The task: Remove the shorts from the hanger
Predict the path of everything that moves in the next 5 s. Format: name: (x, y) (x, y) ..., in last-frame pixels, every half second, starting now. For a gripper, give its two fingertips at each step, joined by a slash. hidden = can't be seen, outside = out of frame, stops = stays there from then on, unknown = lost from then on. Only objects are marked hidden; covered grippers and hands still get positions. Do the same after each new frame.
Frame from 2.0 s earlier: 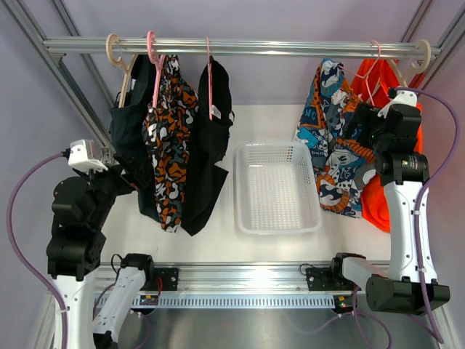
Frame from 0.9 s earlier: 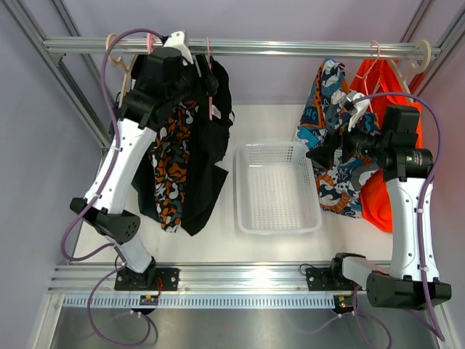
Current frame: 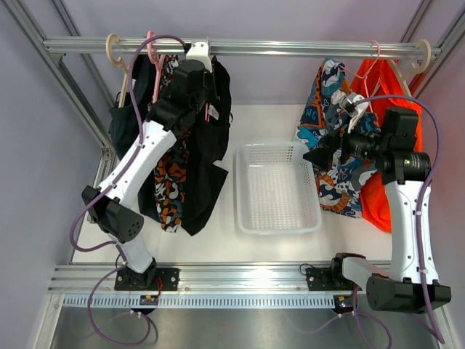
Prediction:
black shorts: (206, 149) (208, 145) (204, 170) (199, 190) (200, 193) (201, 197) (203, 202) (205, 209) (207, 214) stops
thin pink wire hanger: (208, 84) (200, 79) (195, 131) (185, 152) (184, 155) (181, 156) (171, 153) (165, 139) (177, 153) (199, 131) (214, 107)
robot's left gripper: (212, 84)/(213, 84) (202, 73)/(203, 73) (198, 125)/(198, 125) (185, 155)/(186, 155) (187, 157)/(187, 157) (185, 169)/(186, 169) (175, 162)/(176, 162) (175, 137)/(176, 137) (182, 155)/(183, 155) (208, 120)/(209, 120) (225, 88)/(225, 88)
robot's right gripper: (304, 155)/(319, 140) (302, 159)/(315, 142) (260, 156)/(275, 140) (206, 136)/(224, 122) (204, 129)/(206, 127) (213, 94)/(213, 94) (209, 135)/(209, 135) (201, 152)/(201, 152) (209, 186)/(213, 168) (243, 180)/(246, 157) (248, 184)/(253, 163)

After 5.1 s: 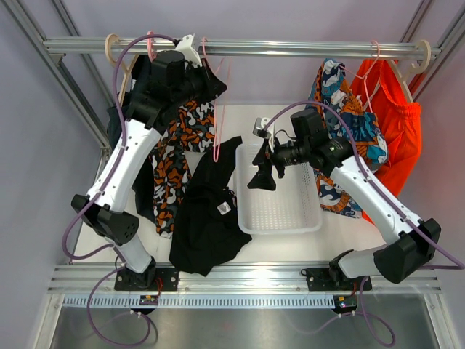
black shorts: (209, 214) (209, 214) (209, 214) (209, 214) (209, 214) (207, 217) (207, 225) (212, 233) (246, 204) (273, 171) (274, 175)
robot's left gripper: (224, 86)/(225, 86) (223, 81)/(223, 81) (217, 82)/(225, 80) (189, 101)/(213, 101) (148, 155)/(174, 162) (141, 178)/(167, 182) (139, 182)/(165, 186) (138, 177)/(164, 182) (138, 168)/(165, 174) (140, 162)/(167, 169) (141, 154)/(169, 161)
robot's right gripper: (249, 185)/(253, 164) (248, 188)/(252, 167) (248, 188)/(251, 168) (234, 203)/(232, 180) (199, 220)/(206, 196) (200, 230)/(206, 208) (201, 230)/(201, 230) (212, 220)/(212, 220) (244, 175)/(244, 175) (289, 130)/(289, 130) (281, 140)/(281, 140)

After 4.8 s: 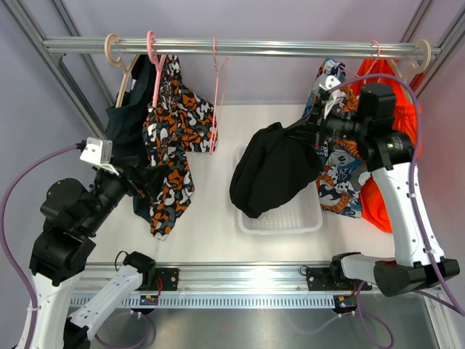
black shorts: (275, 169) (273, 187) (272, 195) stops
orange camouflage shorts: (174, 145) (174, 145) (174, 145) (174, 145) (175, 144) (175, 140) (176, 160) (178, 180) (179, 192) stops
thick pink plastic hanger: (159, 81) (159, 81) (159, 81) (159, 81) (158, 81) (155, 82) (154, 114) (153, 147) (152, 167) (150, 174) (149, 177)
robot's left gripper: (140, 157)/(168, 164) (138, 127)/(168, 128) (140, 89)/(158, 84) (149, 82)/(161, 80) (155, 85)/(162, 85) (156, 84)/(157, 84) (154, 105)/(156, 105) (157, 162)/(158, 162) (158, 179)/(159, 179) (157, 184)/(158, 184) (152, 194)/(153, 194)
robot's right gripper: (285, 131)/(285, 131) (268, 179)/(269, 178) (274, 170)/(281, 159) (273, 174)/(278, 164) (273, 174)/(277, 164) (274, 170)/(278, 158) (259, 177)/(261, 162) (206, 148)/(215, 137) (176, 135)/(188, 131) (182, 120)/(182, 120) (190, 100)/(190, 100)

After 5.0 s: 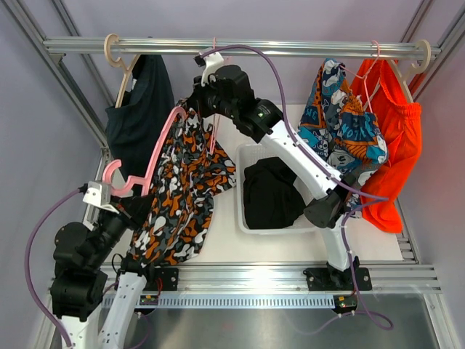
thin pink wire hanger: (217, 97) (223, 88) (218, 96) (221, 97) (219, 97) (220, 97) (220, 97) (218, 97) stops
orange camouflage shorts: (182, 191) (184, 204) (184, 224) (191, 223) (196, 225) stops
thick pink plastic hanger: (149, 177) (142, 146) (142, 135) (152, 150) (167, 121) (183, 99) (185, 87) (172, 90) (182, 91) (171, 91) (174, 91)
robot's left gripper: (152, 194)/(153, 194) (145, 167)/(147, 167) (141, 146)/(142, 146) (150, 162)/(151, 162) (164, 119)/(165, 119) (182, 90)/(183, 90) (185, 85)/(186, 85) (173, 88)/(193, 87) (135, 138)/(165, 140) (128, 191)/(154, 188) (127, 194)/(152, 191)
robot's right gripper: (190, 101)/(190, 101) (192, 136)/(192, 136) (195, 163)/(195, 163) (207, 198)/(207, 198) (223, 217)/(220, 200) (243, 219)/(240, 201) (244, 216)/(242, 198) (245, 217)/(242, 199) (223, 232)/(221, 209) (202, 227)/(213, 205) (203, 233)/(207, 222)

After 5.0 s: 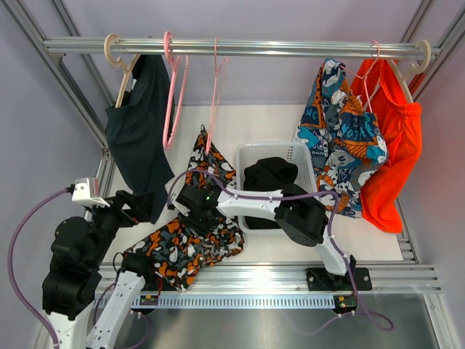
orange camouflage shorts: (196, 225) (196, 235) (222, 227) (269, 180) (288, 163) (316, 152) (295, 168) (271, 185) stops
robot's left gripper: (127, 194)/(152, 191) (125, 197)/(150, 195) (125, 190)/(151, 190) (129, 182)/(155, 182) (129, 180)/(156, 181) (128, 180)/(156, 181) (129, 180)/(156, 181) (129, 180)/(156, 181) (127, 167)/(155, 170) (116, 128)/(148, 127) (95, 77)/(118, 69)
robot's right gripper: (203, 233)/(207, 222) (207, 234)/(207, 234) (241, 201)/(241, 201) (289, 160)/(289, 160) (313, 144)/(313, 144) (333, 133)/(333, 133) (296, 168)/(296, 168) (265, 196)/(265, 196) (265, 201)/(267, 199) (271, 166)/(277, 156) (273, 174)/(276, 162)

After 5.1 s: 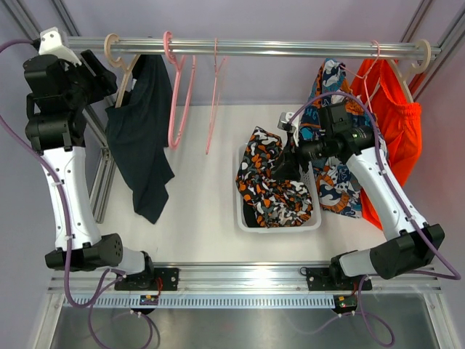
dark teal shorts: (141, 137) (141, 137) (141, 137) (147, 131) (144, 131) (147, 162) (157, 195) (169, 209) (179, 214) (186, 216) (187, 214)
beige plastic hanger: (125, 76) (125, 76) (125, 76) (126, 74) (119, 78) (124, 125) (135, 170) (166, 187) (180, 193) (188, 196) (188, 193)
robot's left gripper: (94, 82)/(114, 74) (110, 81)/(125, 77) (123, 80)/(132, 79) (128, 81)/(129, 81) (121, 85)/(123, 85) (127, 128)/(129, 128) (139, 174)/(140, 174) (170, 194)/(171, 194) (187, 206)/(188, 206) (190, 204)/(191, 205) (191, 200)/(192, 201)
robot's right gripper: (273, 177)/(275, 164) (274, 177)/(276, 165) (274, 177)/(276, 165) (273, 176)/(274, 164) (270, 172)/(271, 160) (248, 175)/(247, 161) (203, 176)/(207, 161) (210, 175)/(220, 162) (235, 165)/(240, 152) (217, 180)/(225, 171) (225, 169)/(228, 167)

